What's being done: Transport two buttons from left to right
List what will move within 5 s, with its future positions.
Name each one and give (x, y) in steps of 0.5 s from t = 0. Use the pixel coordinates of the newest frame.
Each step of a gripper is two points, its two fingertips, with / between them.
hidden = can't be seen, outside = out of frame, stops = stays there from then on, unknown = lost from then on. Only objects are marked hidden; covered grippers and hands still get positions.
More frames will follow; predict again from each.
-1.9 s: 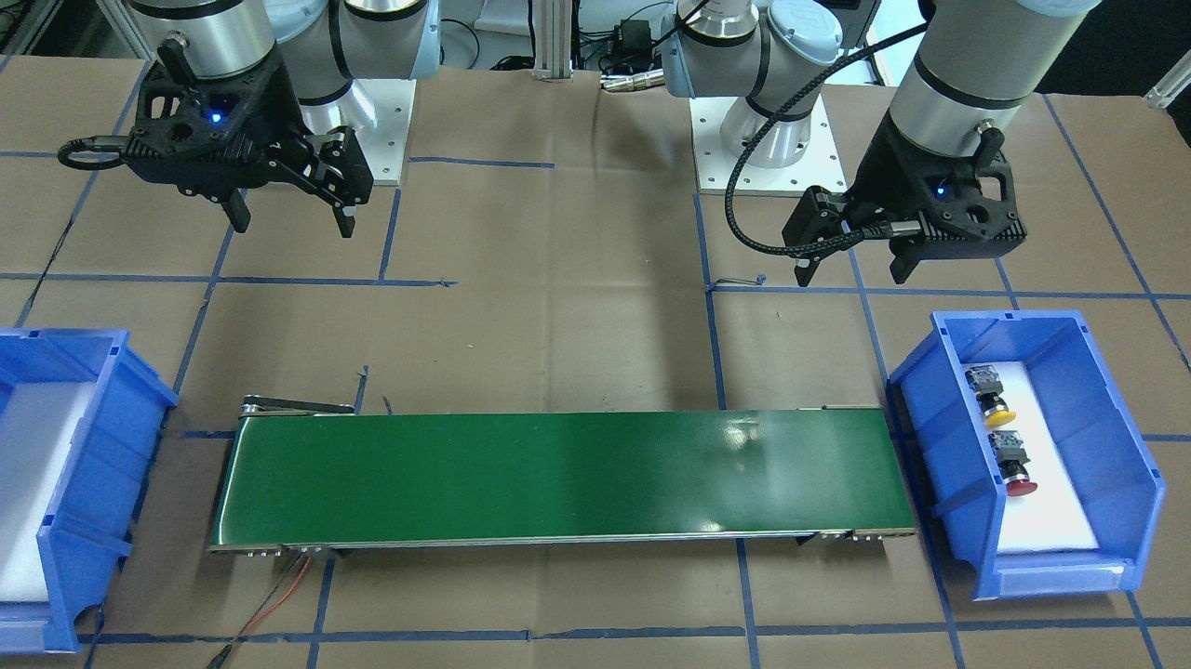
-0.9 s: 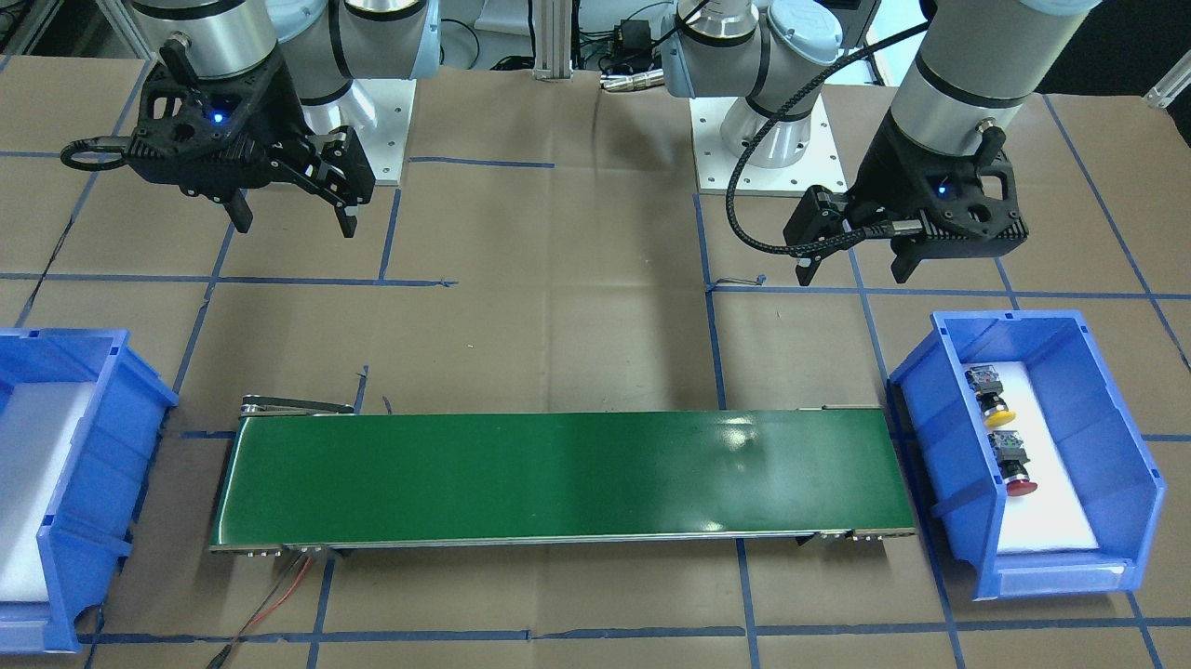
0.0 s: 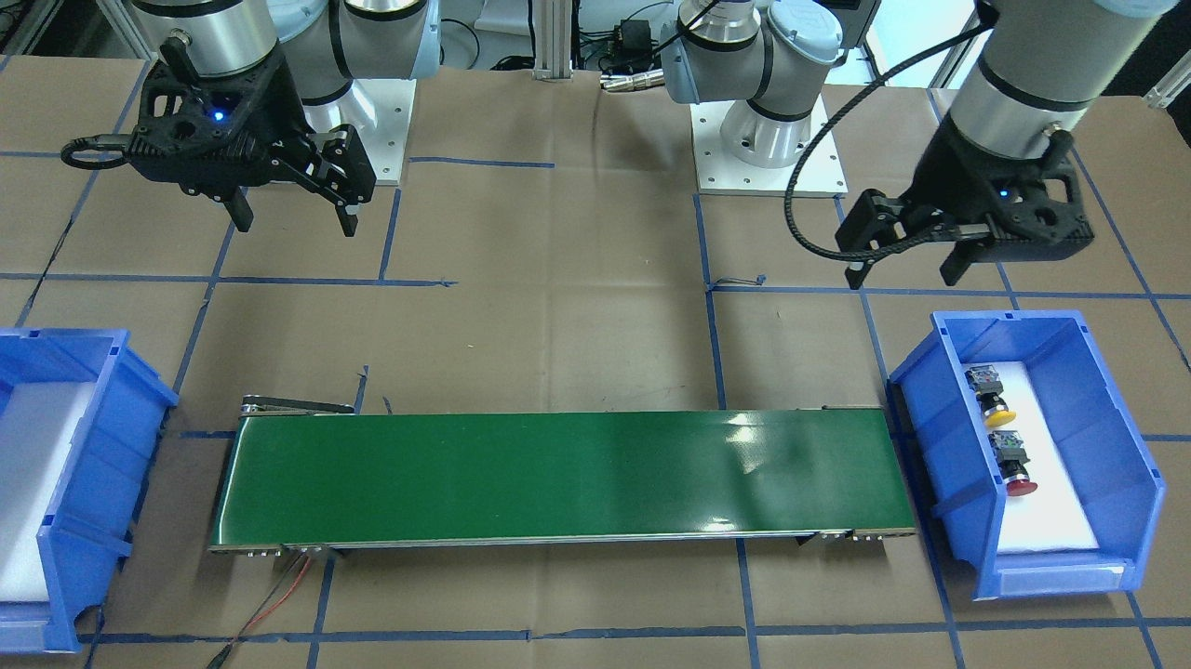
yellow push button: (990, 396) (990, 396) (990, 396) (990, 396) (990, 396) (990, 396) (990, 396) (990, 396) (999, 396) (1040, 398) (1080, 400)
robot's left gripper: (945, 281)/(859, 285) (1093, 287)/(1014, 291) (1141, 311)/(1067, 314) (1123, 350)/(1052, 353) (1068, 375)/(1003, 378) (1027, 379)/(966, 382) (1009, 384)/(950, 388) (1004, 386)/(953, 390) (998, 388)/(972, 391) (1053, 371)/(1025, 373) (1118, 355)/(1086, 357)

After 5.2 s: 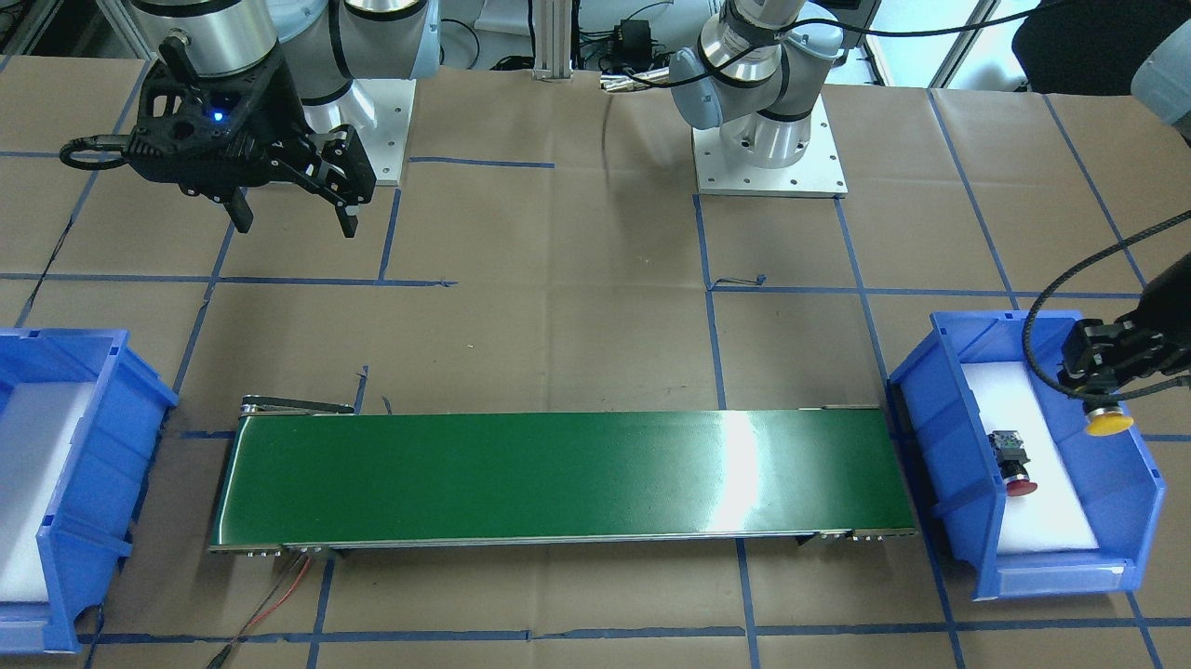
yellow push button: (1100, 401) (948, 436) (890, 449) (857, 458) (833, 461) (814, 462) (795, 463) (778, 464) (761, 465) (744, 465) (727, 466)
robot's left gripper: (1101, 381)/(1066, 381) (959, 421)/(923, 421) (875, 439)/(843, 440) (856, 448)/(825, 449) (876, 449)/(815, 450) (918, 418)/(839, 419) (944, 335)/(858, 336) (979, 329)/(893, 330) (1090, 331)/(1009, 331) (1139, 371)/(1065, 372) (1084, 406)/(1017, 408)

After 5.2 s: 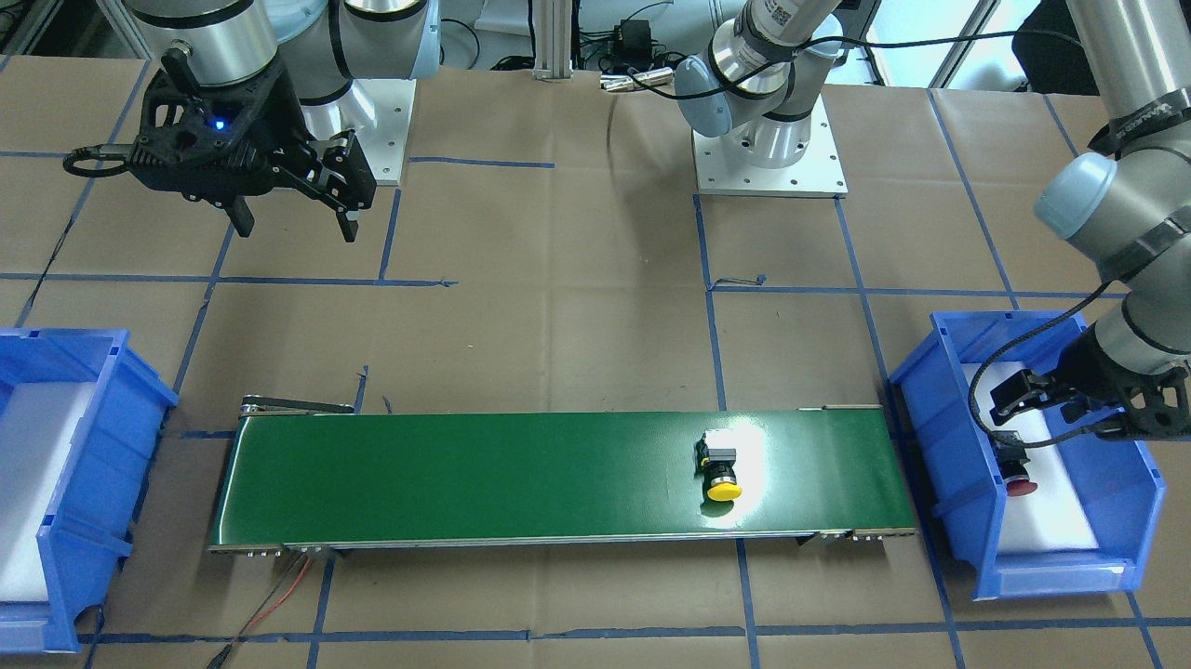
yellow push button: (718, 466) (702, 466) (686, 466) (666, 467) (645, 468) (625, 468) (605, 468) (586, 468) (566, 468) (546, 469) (525, 470)
red push button: (1012, 463) (1012, 463) (1012, 463) (1013, 463) (1015, 463) (1025, 458) (1041, 449) (1058, 440) (953, 444) (862, 451) (858, 462)
robot's left gripper: (1062, 417)/(996, 419) (1042, 432)/(979, 435) (1037, 445)/(973, 447) (1037, 456)/(976, 458) (1025, 459)/(993, 460) (1052, 458)/(1023, 459) (1102, 433)/(1071, 434) (1090, 424)/(1058, 425) (963, 433)/(931, 437) (863, 441)/(832, 446) (858, 459)/(828, 465)

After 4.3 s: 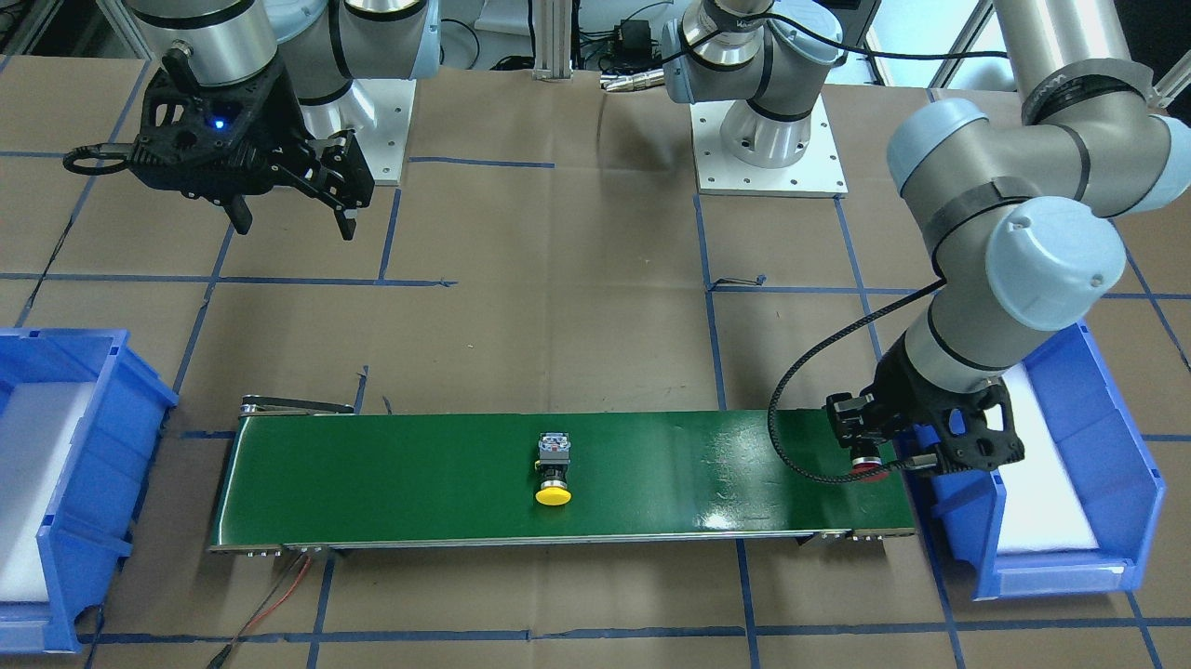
yellow push button: (553, 468) (532, 469) (512, 470) (493, 470) (474, 471) (456, 471) (437, 472) (418, 472) (400, 472) (381, 472) (362, 473)
red push button: (863, 448) (859, 458) (855, 466) (852, 463) (838, 463) (820, 464) (802, 464) (784, 465) (767, 465) (750, 465) (733, 466)
robot's left gripper: (880, 435)/(848, 440) (852, 457)/(822, 463) (868, 457)/(840, 464) (862, 450)/(834, 457) (898, 449)/(836, 464) (922, 379)/(844, 395) (894, 281)/(810, 290) stops
robot's right gripper: (350, 240)/(256, 235) (354, 243)/(261, 238) (355, 244)/(262, 239) (355, 244)/(262, 239) (355, 244)/(262, 239) (355, 244)/(262, 239) (355, 244)/(262, 239) (353, 273)/(261, 267) (340, 392)/(253, 384) (347, 445)/(263, 436) (372, 470)/(294, 460)

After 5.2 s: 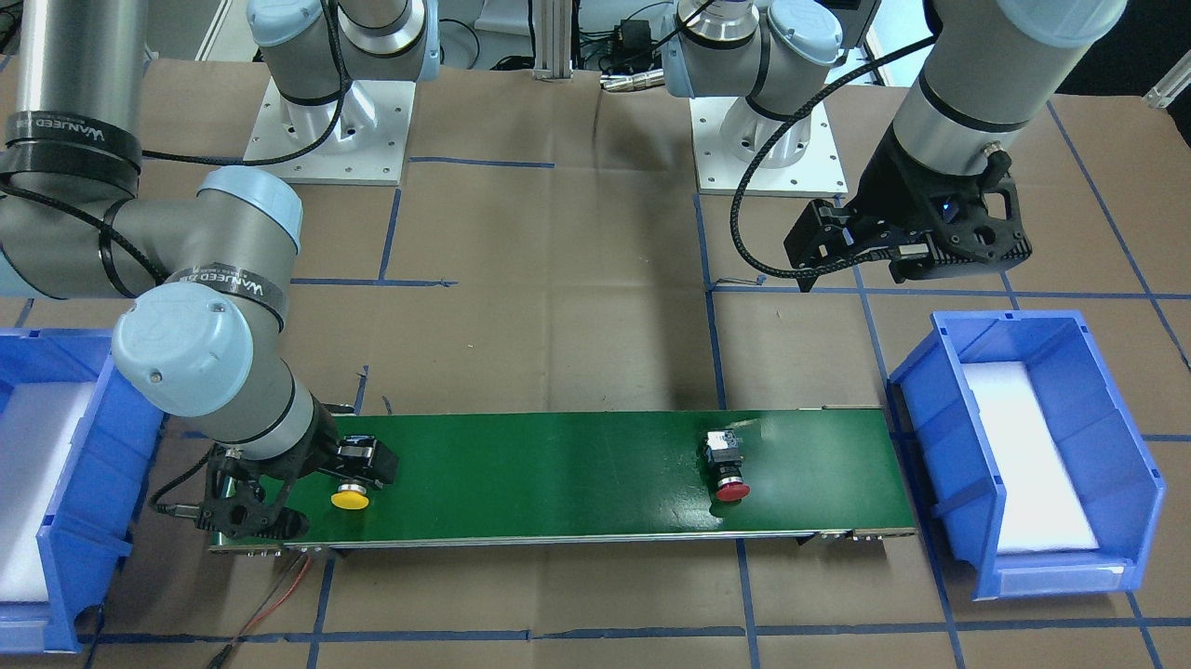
yellow push button: (354, 474) (332, 469) (311, 464) (296, 461) hidden hidden (13, 424) (41, 422) (63, 420) stops
red push button: (726, 466) (709, 466) (693, 466) (675, 466) (657, 466) (639, 467) (621, 468) (606, 468) (589, 469) (567, 470) (546, 470)
robot's right gripper: (382, 480)/(305, 471) (390, 472)/(318, 464) (368, 463)/(336, 459) (294, 435)/(257, 430) (73, 421)/(31, 421) outside (51, 414)/(17, 415) (89, 414)/(59, 415) (106, 412)/(73, 413) (91, 413)/(26, 415) (1, 425)/outside

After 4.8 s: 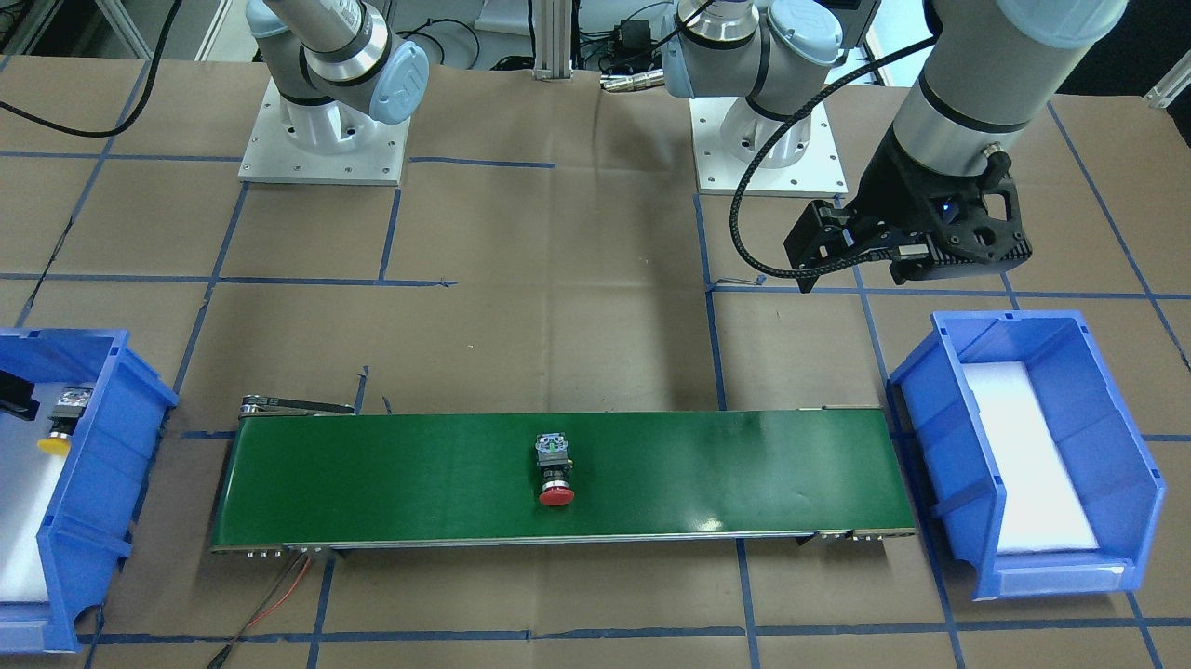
red push button: (555, 470) (534, 470) (514, 470) (495, 470) (476, 470) (458, 471) (439, 472) (416, 472) (397, 472) (377, 472) (364, 473)
robot's right gripper: (42, 419)/outside outside (131, 386)/(25, 380) (259, 365)/(165, 347) (288, 368)/(199, 351) (295, 377)/(209, 359) (302, 387)/(217, 369) (309, 400)/(226, 381) (311, 410)/(230, 391) (332, 437)/(254, 420) (361, 467)/(288, 452)

